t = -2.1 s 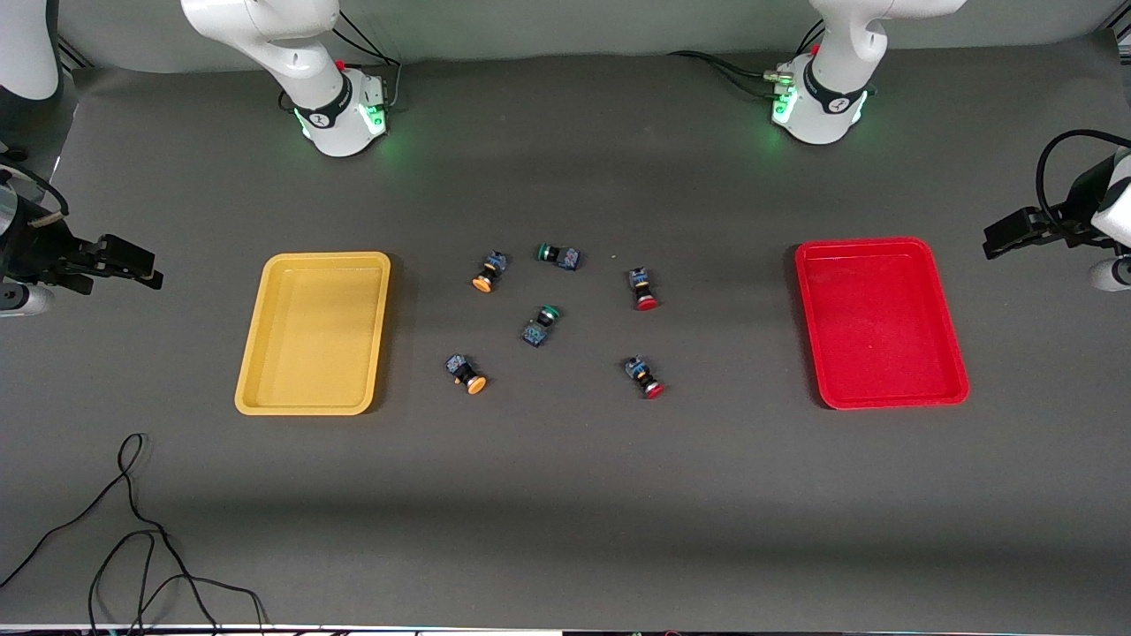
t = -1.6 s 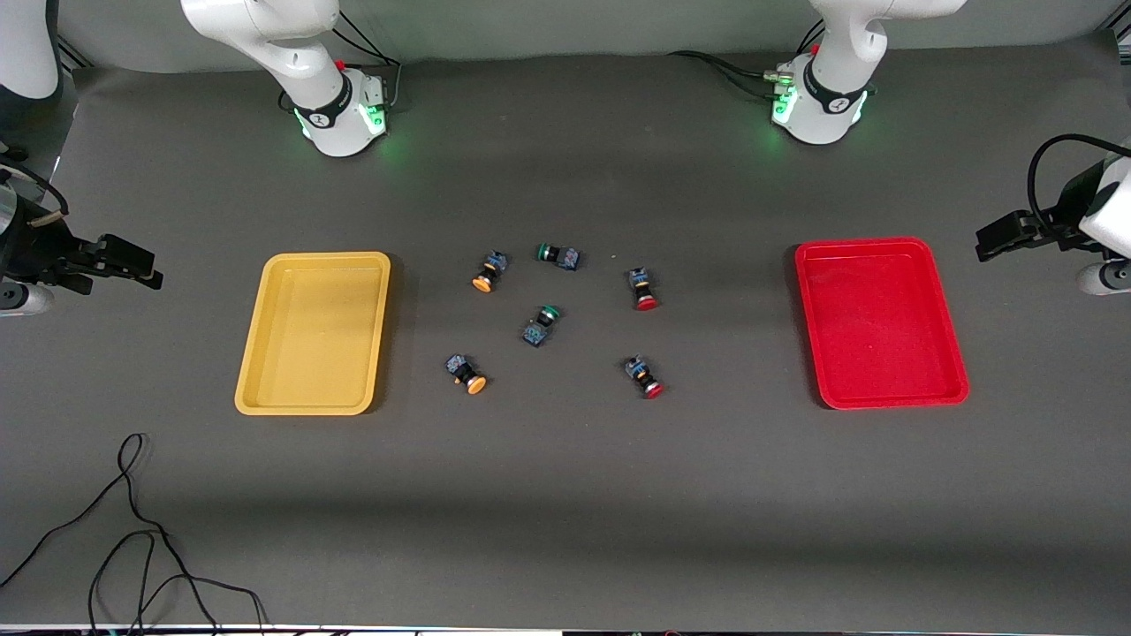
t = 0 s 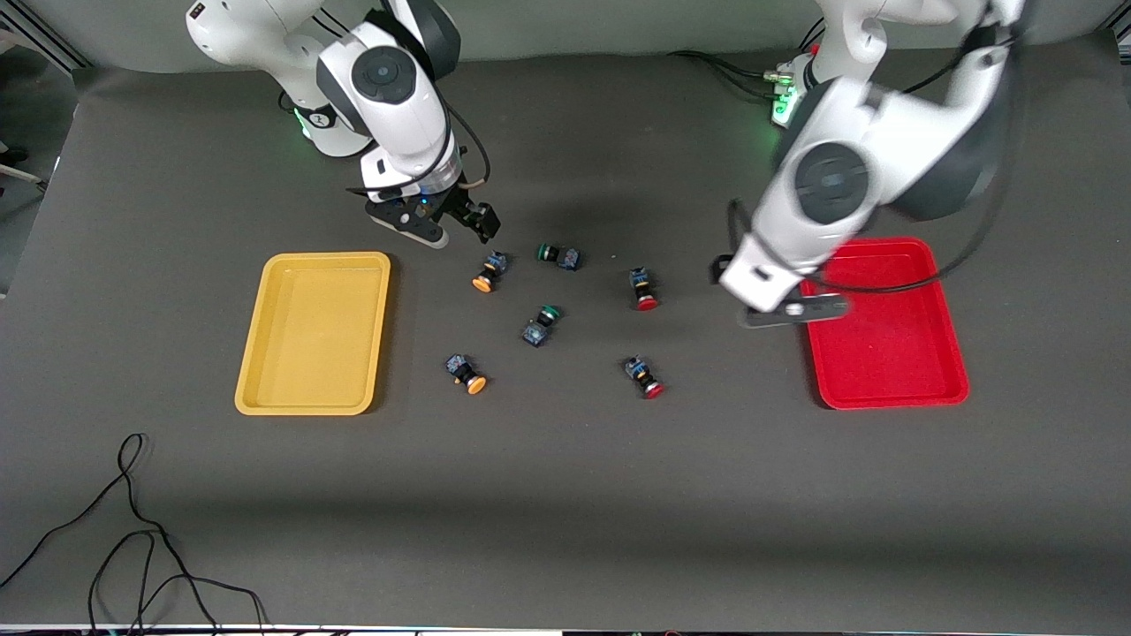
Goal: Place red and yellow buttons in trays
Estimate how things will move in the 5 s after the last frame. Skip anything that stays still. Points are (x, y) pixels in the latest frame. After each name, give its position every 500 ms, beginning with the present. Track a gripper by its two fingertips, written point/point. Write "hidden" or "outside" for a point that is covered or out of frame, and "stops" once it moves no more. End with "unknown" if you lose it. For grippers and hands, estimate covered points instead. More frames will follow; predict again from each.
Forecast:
yellow-capped push button: (488, 270) (488, 270) (488, 270) (488, 270) (469, 263) (346, 285) (241, 338) (266, 344) (290, 349) stops
red-capped push button: (643, 288) hidden hidden hidden hidden (889, 272) (889, 276) hidden hidden hidden (870, 281)
robot's left gripper: (735, 281)/(795, 272) (654, 299)/(700, 286) (626, 299)/(666, 287) (639, 297)/(654, 292) (727, 281)/(744, 275) (891, 289)/(911, 287) (879, 288)/(896, 287) (872, 282)/(905, 281) (813, 286)/(871, 280) (658, 370)/(703, 347) (626, 388)/(661, 359)
robot's right gripper: (439, 220)/(484, 239) (456, 250)/(494, 268) (466, 266)/(501, 283) (481, 276)/(494, 283) (463, 261)/(481, 267) (327, 306)/(349, 304) (235, 342)/(255, 340) (264, 351)/(281, 348) (272, 363)/(302, 357) (233, 371)/(282, 362) (269, 372)/(324, 354)

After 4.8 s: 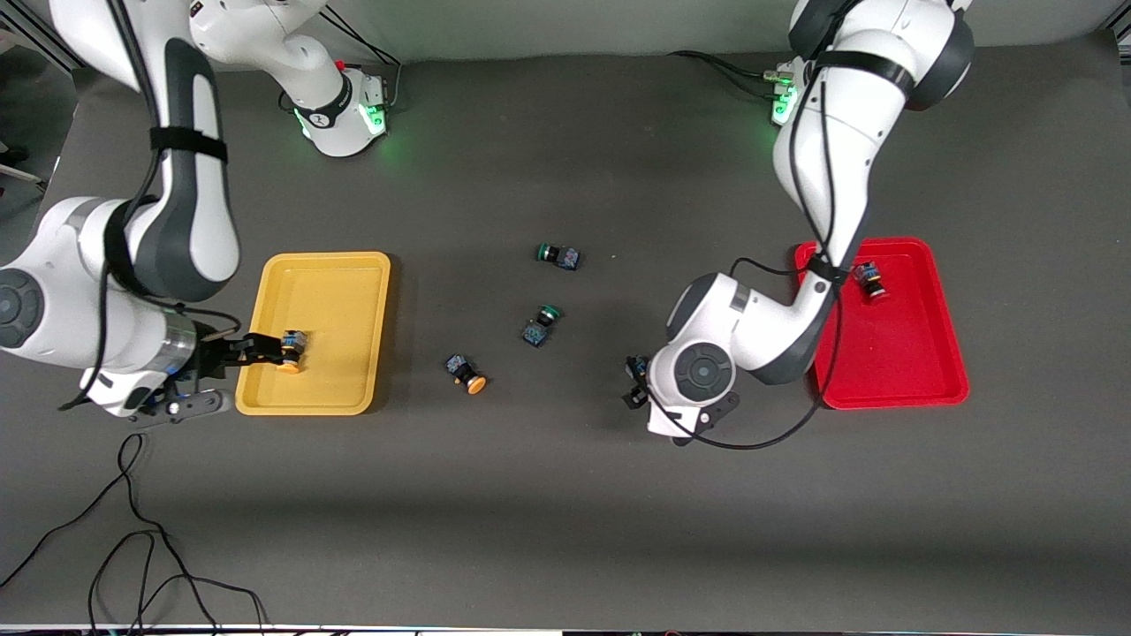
yellow-capped push button: (465, 373) (465, 373) (467, 373) (469, 374) (470, 375) hidden (320, 359) (318, 352) (328, 346) (337, 346) (337, 346)
red-capped push button: (643, 376) hidden hidden hidden (851, 346) stops
robot's left gripper: (638, 392)/(676, 363) (626, 382)/(647, 365) (648, 369)/(661, 358) (776, 325)/(796, 318) (842, 343)/(859, 339) (848, 344)/(865, 341) (846, 337)/(870, 333) (879, 324)/(938, 316) (926, 291)/(997, 284) (939, 263)/(1012, 254) (941, 261)/(1014, 252)
robot's right gripper: (225, 372)/(279, 359) (360, 374)/(412, 348) (428, 400)/(472, 374) (448, 389)/(488, 364) (455, 388)/(477, 374) (449, 377)/(465, 369) (361, 369)/(380, 365) (307, 363)/(324, 361) (321, 353)/(339, 351) (298, 359)/(341, 356) (243, 355)/(296, 355)

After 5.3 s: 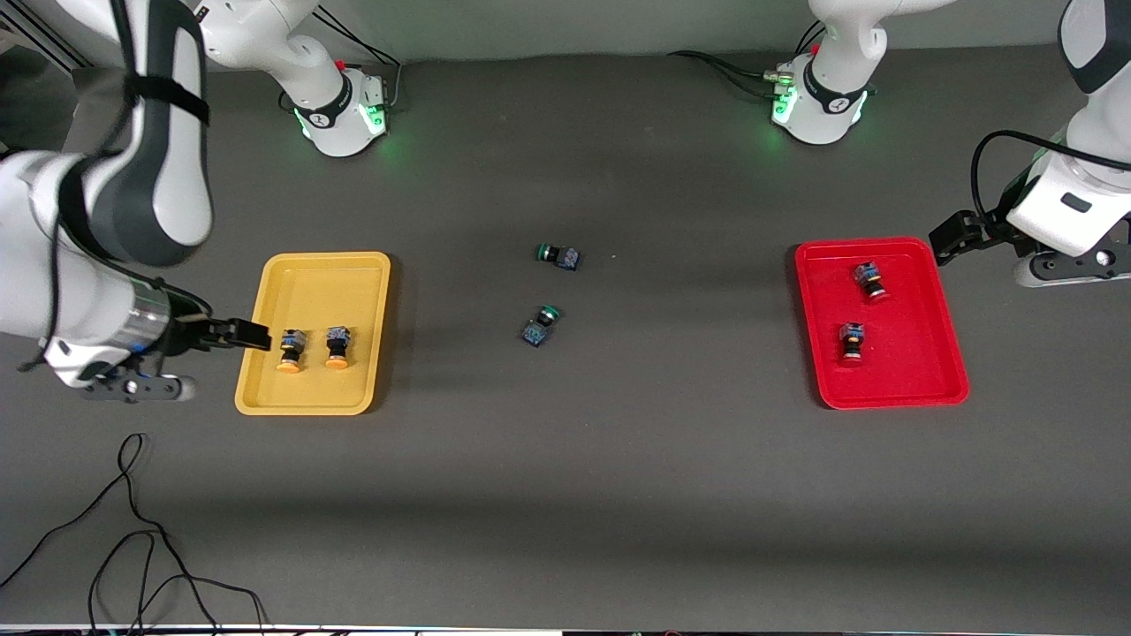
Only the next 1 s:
robot's right gripper: (211, 345)/(267, 345) (161, 322)/(220, 320) (105, 301)/(163, 302)

